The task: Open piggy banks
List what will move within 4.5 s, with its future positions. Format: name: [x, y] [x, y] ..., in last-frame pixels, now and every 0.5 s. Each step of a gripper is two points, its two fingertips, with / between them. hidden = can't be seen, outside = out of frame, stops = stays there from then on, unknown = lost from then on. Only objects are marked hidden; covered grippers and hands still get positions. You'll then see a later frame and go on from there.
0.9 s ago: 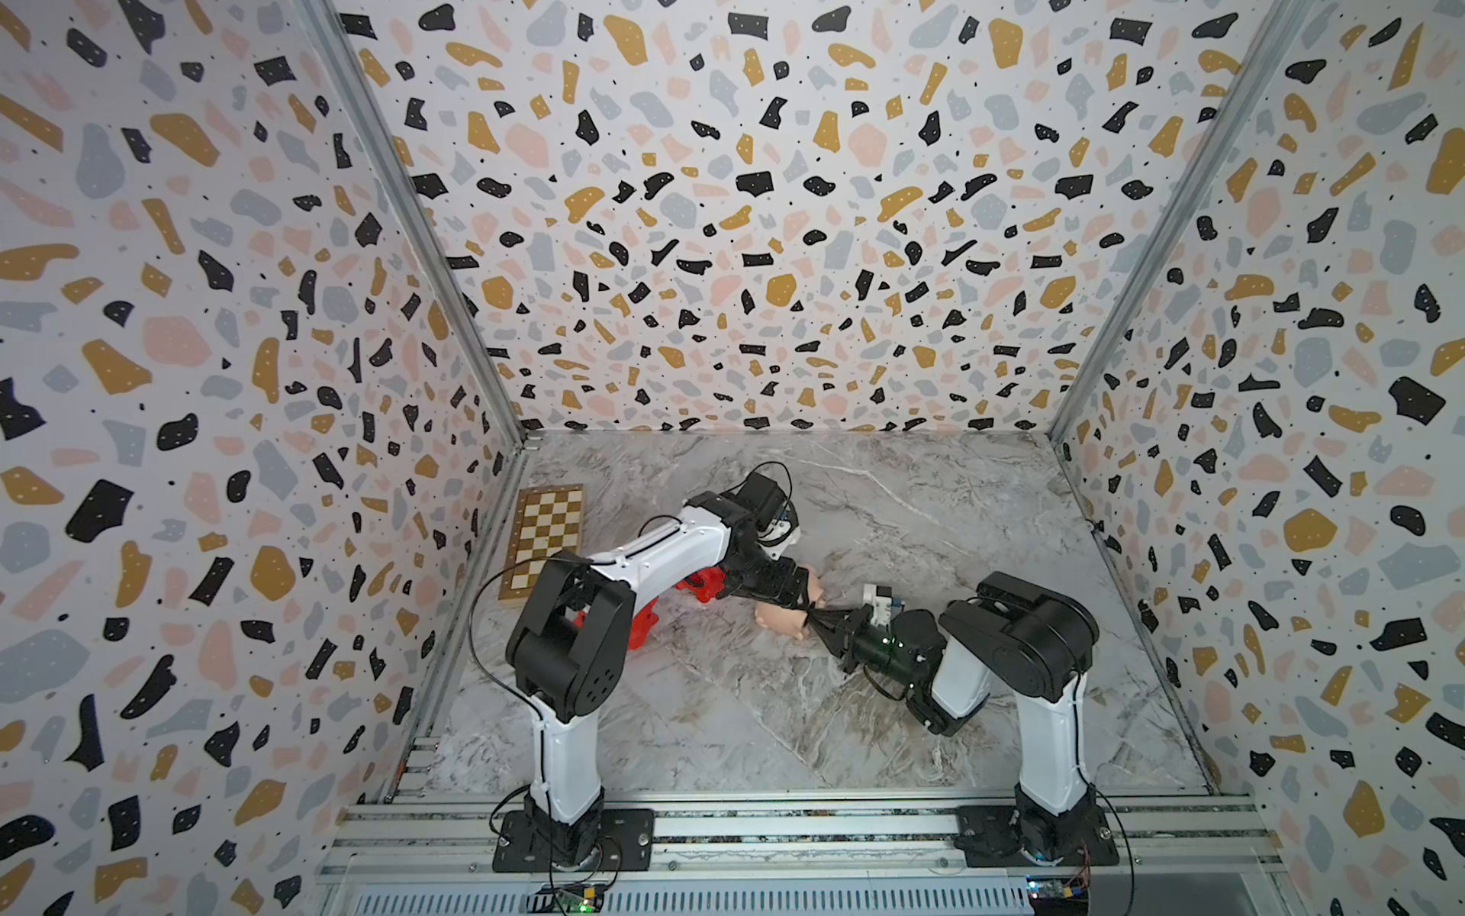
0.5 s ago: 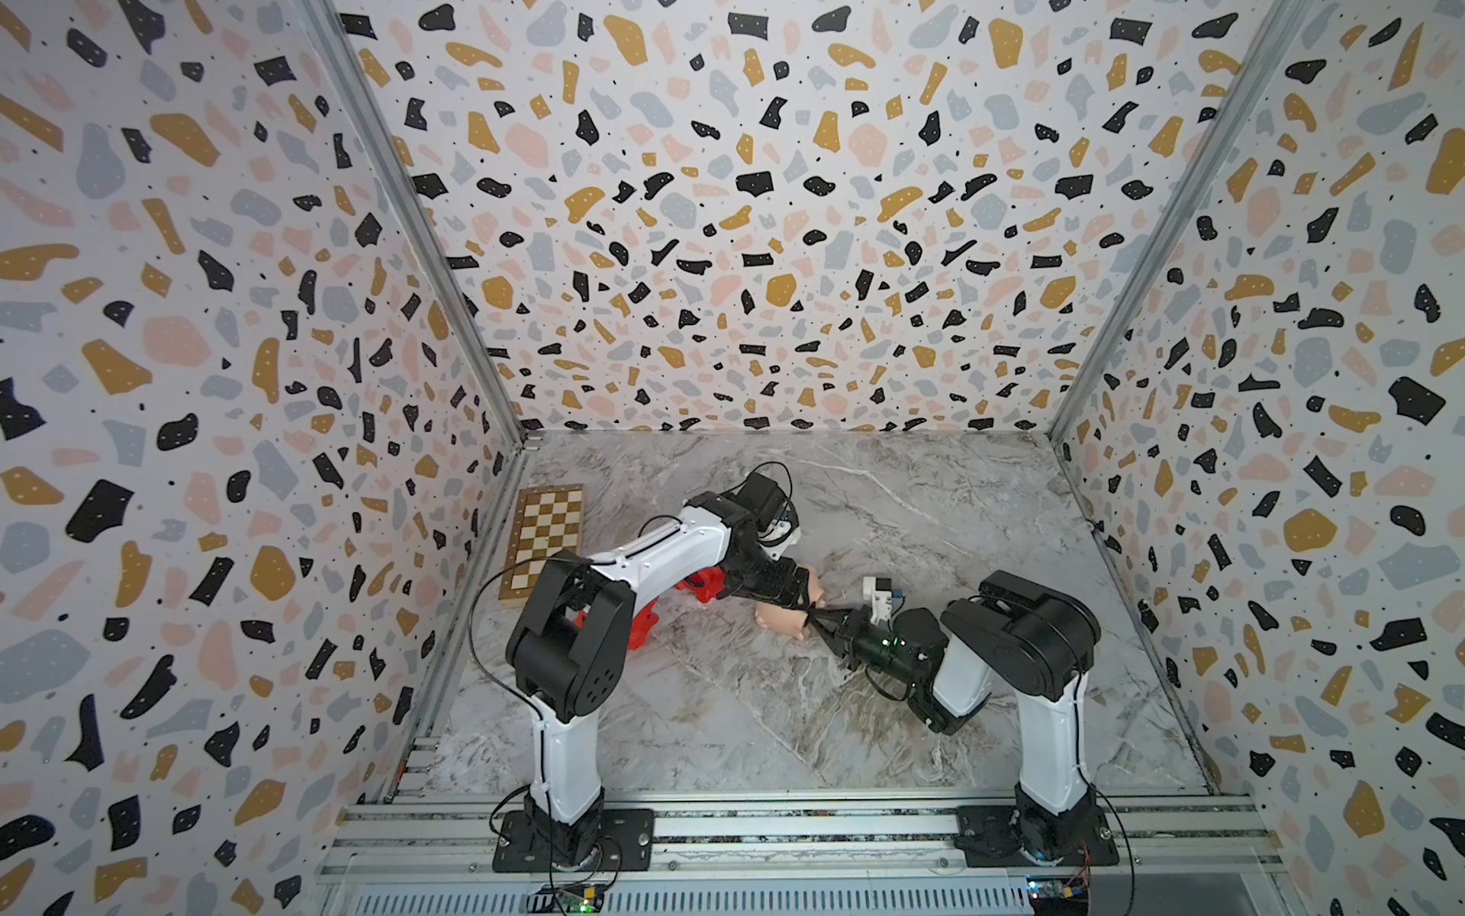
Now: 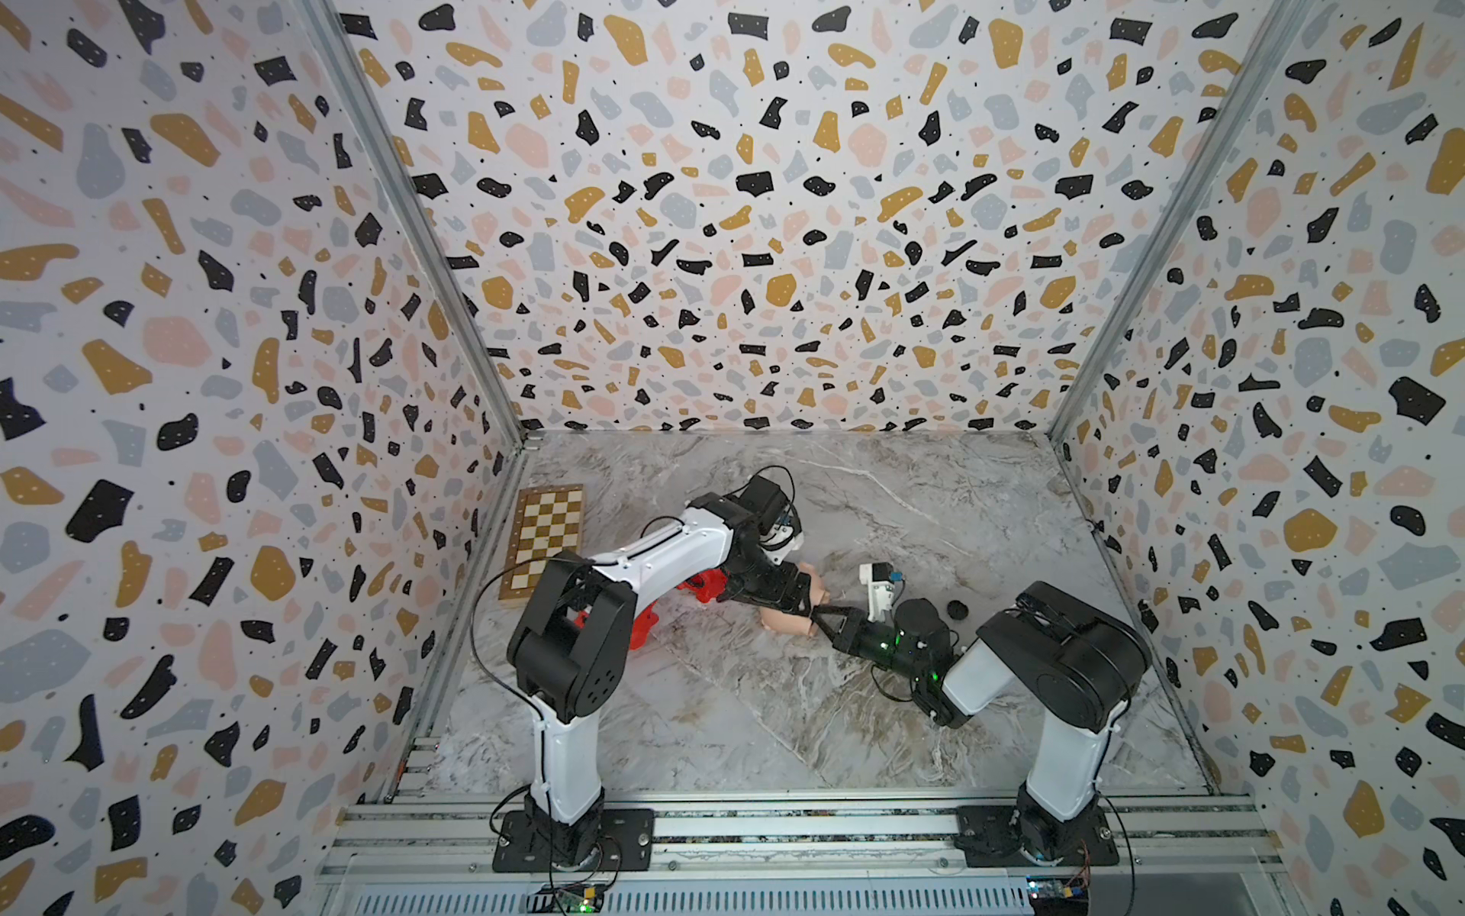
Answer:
pink piggy bank: [790, 605] [788, 603] [794, 600] [797, 598] [809, 581] stops
black round plug: [815, 614] [813, 610] [822, 609] [838, 600] [866, 617] [889, 635] [897, 646] stops
robot's left gripper: [767, 604]/[808, 614] [763, 606]/[805, 617] [769, 600]/[811, 611] [771, 598]/[813, 609] [768, 583]/[817, 596] [729, 556]/[784, 572] [653, 558]/[715, 568] [554, 568]/[618, 561] [535, 577]/[595, 562] [559, 556]/[618, 547]
robot's right gripper: [811, 613]/[811, 613] [808, 613]/[808, 613] [819, 607]/[819, 607] [839, 600]/[839, 600] [867, 608]/[867, 608] [892, 637]/[894, 638] [898, 629]/[908, 631] [968, 546]/[981, 549] [1002, 570]/[1023, 574] [974, 563]/[1022, 568]

